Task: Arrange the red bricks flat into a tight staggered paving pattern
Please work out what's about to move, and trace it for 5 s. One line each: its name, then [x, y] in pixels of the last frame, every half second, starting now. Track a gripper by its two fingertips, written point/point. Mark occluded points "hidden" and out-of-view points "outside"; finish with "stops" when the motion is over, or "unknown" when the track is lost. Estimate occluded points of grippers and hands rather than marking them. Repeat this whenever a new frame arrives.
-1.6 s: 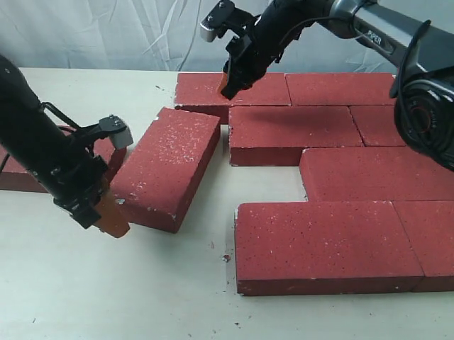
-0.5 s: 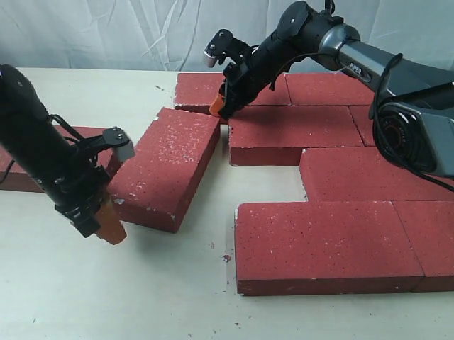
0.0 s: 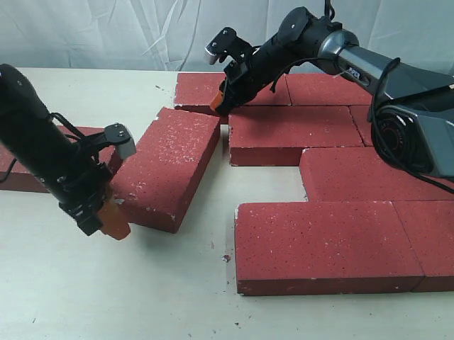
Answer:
red brick with white speckles: [165, 169] [163, 163] [162, 158] [157, 167] [148, 177] [142, 175] [144, 193] [146, 197] stops
red brick: [50, 159] [45, 155] [41, 150] [39, 148] stops
robot's left gripper: [125, 236]/[125, 236] [123, 223]/[124, 223] [104, 213]/[104, 213] [84, 218]/[84, 218] [74, 185]/[74, 185] [59, 196]/[59, 196] [60, 203]/[60, 203] [37, 195]/[37, 195] [47, 217]/[47, 217] [58, 219]/[58, 219] [56, 235]/[57, 235]
robot's right gripper: [211, 110]/[211, 109] [210, 118]/[210, 118] [218, 121]/[218, 121] [228, 155]/[228, 155] [230, 186]/[230, 186] [223, 192]/[223, 192] [233, 188]/[233, 188] [237, 188]/[237, 188] [247, 181]/[247, 181] [277, 166]/[277, 166] [256, 150]/[256, 150]

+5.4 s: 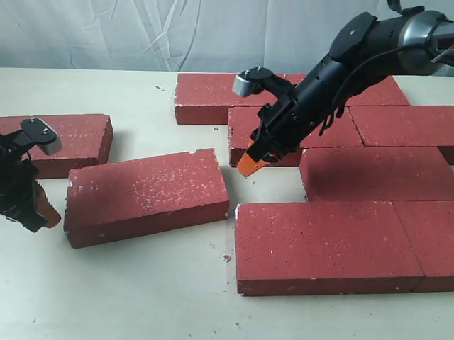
red brick with white speckles: [147, 197] [144, 197] [140, 198] [142, 196] [154, 191] stops
robot's left gripper: [56, 225]/[56, 225] [54, 203]/[54, 204] [58, 202]/[58, 202] [67, 192]/[67, 192] [77, 182]/[78, 182] [58, 169]/[58, 169] [68, 185]/[68, 185] [77, 189]/[77, 189] [79, 185]/[79, 185] [83, 181]/[84, 181] [85, 182]/[86, 182]
robot's right gripper: [239, 171]/[239, 171] [239, 170]/[239, 170] [225, 180]/[225, 180] [222, 198]/[222, 198] [246, 185]/[246, 185] [271, 172]/[271, 172] [251, 170]/[251, 170] [243, 178]/[243, 178] [234, 183]/[234, 183] [235, 192]/[235, 192] [237, 179]/[237, 179]

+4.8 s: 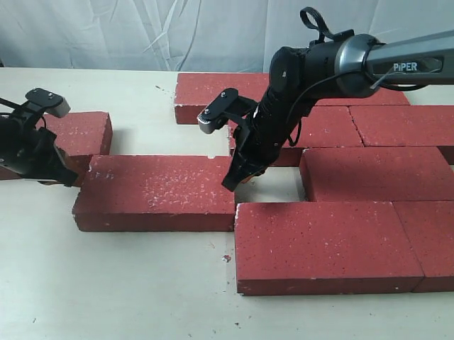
red brick with white speckles: [155, 193] [155, 192] [155, 191] [157, 190] [160, 188] [163, 187] [168, 186] [179, 185] [192, 186] [195, 186] [202, 186]
robot's left gripper: [86, 182]/[86, 182] [84, 178]/[84, 178] [72, 180]/[73, 181] [84, 180]/[84, 180] [84, 182]/[84, 183] [88, 179]/[88, 179] [93, 180]/[93, 180] [107, 183]/[108, 183] [119, 184]/[119, 185] stops
robot's right gripper: [237, 180]/[237, 180] [243, 169]/[243, 169] [199, 232]/[199, 232] [204, 225]/[204, 225] [210, 214]/[210, 214] [207, 207]/[207, 207] [252, 162]/[252, 162] [279, 147]/[279, 147] stops

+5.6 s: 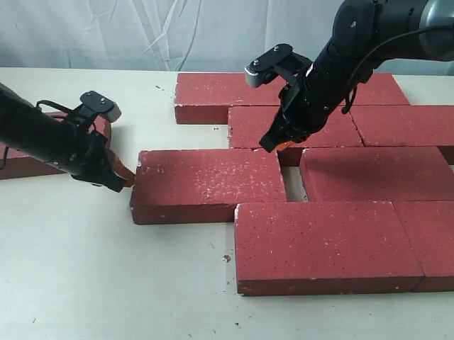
red brick with white speckles: [209, 186] [226, 185] [238, 184] stops
red brick: [38, 143] [38, 143] [38, 143] [38, 143] [38, 143] [38, 143] [38, 143] [38, 143] [40, 142] [57, 141] [81, 139]
robot's left gripper: [132, 183]/[133, 183] [153, 180]/[153, 180] [162, 180]/[162, 181] [157, 176]/[158, 176] [143, 141]/[144, 142] [62, 75]/[63, 75] [76, 75]/[77, 75] outside [10, 127]/[10, 127] [41, 127]/[41, 127] [74, 125]/[74, 125]
robot's right gripper: [275, 146]/[275, 146] [275, 146]/[275, 146] [275, 146]/[275, 146] [275, 146]/[275, 146] [275, 144]/[275, 144] [269, 140]/[269, 140] [268, 137]/[268, 137] stops

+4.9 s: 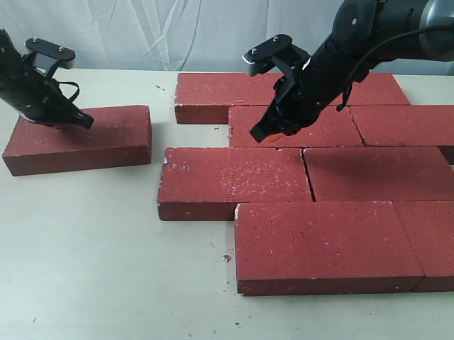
red brick: [79, 140] [86, 139] [87, 139] [86, 140] [85, 143] [84, 143] [84, 143] [91, 142] [100, 140] stops
robot's left gripper: [68, 126]/[68, 126] [88, 125]/[88, 125] [104, 69]/[105, 69] [127, 97]/[127, 97] [129, 112]/[129, 112] [39, 73]/[40, 74] outside [19, 144]/[19, 144] [35, 139]/[35, 139] outside outside
robot's right gripper: [266, 136]/[266, 136] [266, 135]/[266, 135] [266, 134]/[266, 134] [266, 133]/[266, 133] [266, 133]/[266, 133] [265, 131]/[265, 131] [265, 132]/[265, 132] [265, 131]/[265, 131] [264, 131]/[264, 131] [244, 133]/[245, 133] [226, 138]/[226, 138]

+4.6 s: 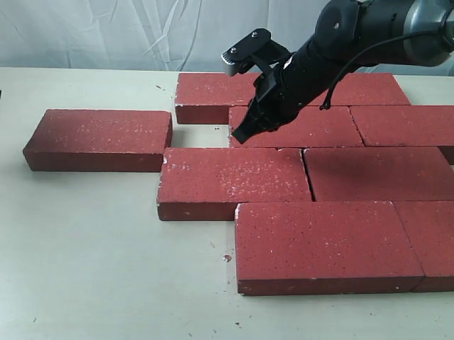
red brick: [99, 140] [99, 140] [99, 140] [99, 140] [99, 139] [100, 139] [100, 138] [103, 137] [109, 137] [115, 137] [121, 137]
robot's left gripper: outside outside [10, 127]/[10, 127] [35, 131]/[35, 131] [41, 130]/[41, 130] [34, 131]/[34, 131] [37, 131]/[37, 131] [45, 133]/[45, 133] [47, 131]/[47, 131] [60, 133]/[60, 133] [61, 133]/[61, 133]
robot's right gripper: [245, 130]/[245, 130] [210, 134]/[210, 134] [145, 138]/[145, 138] [126, 166]/[126, 166] [125, 148]/[125, 148] [127, 181]/[127, 181] [130, 162]/[130, 162] [126, 160]/[126, 160] [154, 94]/[154, 94] [199, 94]/[199, 94] [278, 94]/[278, 94]

